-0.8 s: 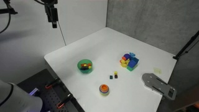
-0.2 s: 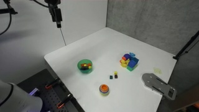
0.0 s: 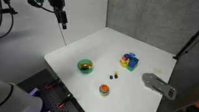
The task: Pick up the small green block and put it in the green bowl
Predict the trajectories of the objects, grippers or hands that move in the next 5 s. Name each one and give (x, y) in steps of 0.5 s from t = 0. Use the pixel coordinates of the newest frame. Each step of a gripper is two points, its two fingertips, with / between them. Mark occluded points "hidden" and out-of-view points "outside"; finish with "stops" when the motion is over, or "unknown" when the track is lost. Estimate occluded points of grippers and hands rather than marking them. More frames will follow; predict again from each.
small green block: (111, 77) (111, 77) (111, 77) (111, 77) (111, 77) (111, 77) (111, 77) (111, 77) (111, 77) (111, 77) (111, 72)
gripper: (64, 29)/(60, 24) (81, 39)/(76, 34) (93, 53)/(89, 48) (99, 63)/(96, 57) (100, 68)/(98, 62) (102, 69)/(100, 62) (106, 73)/(105, 66) (110, 77)/(110, 69) (111, 81)/(111, 73) (112, 79)/(112, 76) (112, 74)/(111, 71)

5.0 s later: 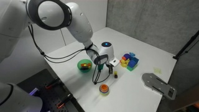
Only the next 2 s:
small green block: (111, 72) (103, 66) (91, 63) (88, 64) (87, 66)
gripper: (112, 74)/(111, 71) (104, 67)/(104, 65) (92, 64)/(91, 62) (88, 65)/(86, 59) (87, 61)/(82, 55)

